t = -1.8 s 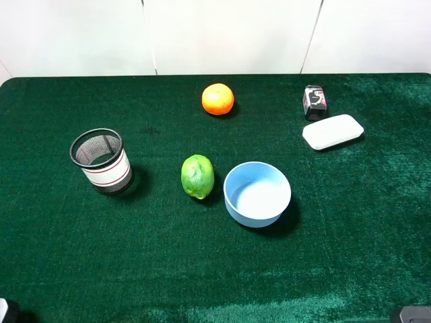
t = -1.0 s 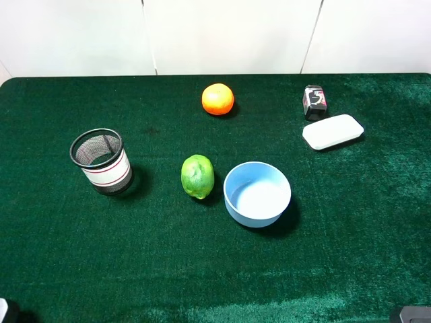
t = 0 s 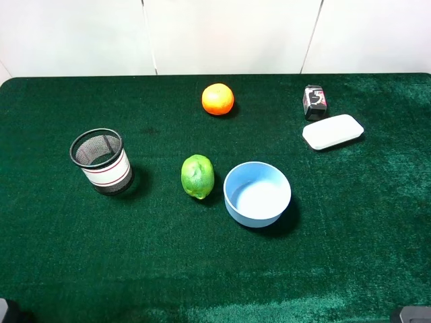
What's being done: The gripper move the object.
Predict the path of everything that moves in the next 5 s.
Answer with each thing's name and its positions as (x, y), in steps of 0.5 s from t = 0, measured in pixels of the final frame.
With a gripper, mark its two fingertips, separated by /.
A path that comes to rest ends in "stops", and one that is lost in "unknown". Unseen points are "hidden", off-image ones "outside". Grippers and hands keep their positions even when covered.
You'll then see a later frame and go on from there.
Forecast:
black mesh pen holder with white label: (102, 162) (102, 162) (102, 162) (102, 162) (102, 162) (102, 162) (102, 162) (102, 162) (103, 162) (104, 163) (102, 147)
black robot gripper: outside outside (24, 153)/(28, 146) (73, 159)/(74, 152) (117, 167)/(114, 158) (133, 182)/(119, 165) (136, 190)/(114, 166) (132, 191)/(114, 169) (126, 184)/(120, 175) (124, 182)/(122, 176) (123, 166)/(121, 160)

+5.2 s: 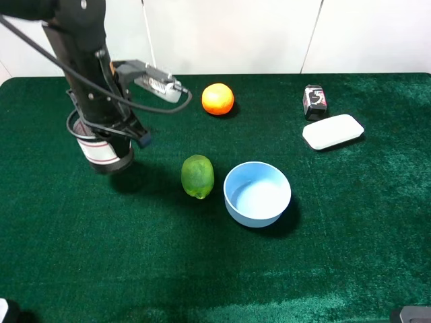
black mesh pen holder with white label: (100, 139) (108, 101) (138, 77) (200, 72) (260, 89) (289, 110) (324, 137) (334, 164) (333, 179) (329, 187) (330, 193)
black robot gripper: (123, 158)/(120, 152) (131, 120)/(128, 114) (162, 96)/(159, 90) (223, 93)/(220, 87) (282, 115)/(278, 109) (309, 140)/(306, 134) (344, 168)/(340, 161) (352, 194)/(349, 187) (350, 209)/(346, 202) (346, 214)/(342, 208) (354, 219)/(333, 199)

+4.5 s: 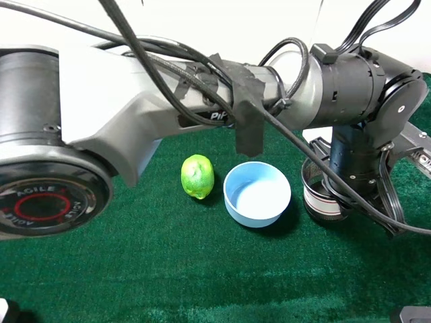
black mesh pen holder with white label: (329, 187) (330, 193) (331, 199) stops
black robot gripper: (345, 215)/(341, 208) (354, 219)/(333, 199) (362, 224)/(324, 189) (361, 190)/(321, 152) (360, 155)/(318, 115) (359, 121)/(315, 78) (348, 59)/(295, 21) (270, 47)/(215, 8) (169, 56)/(166, 45) outside outside

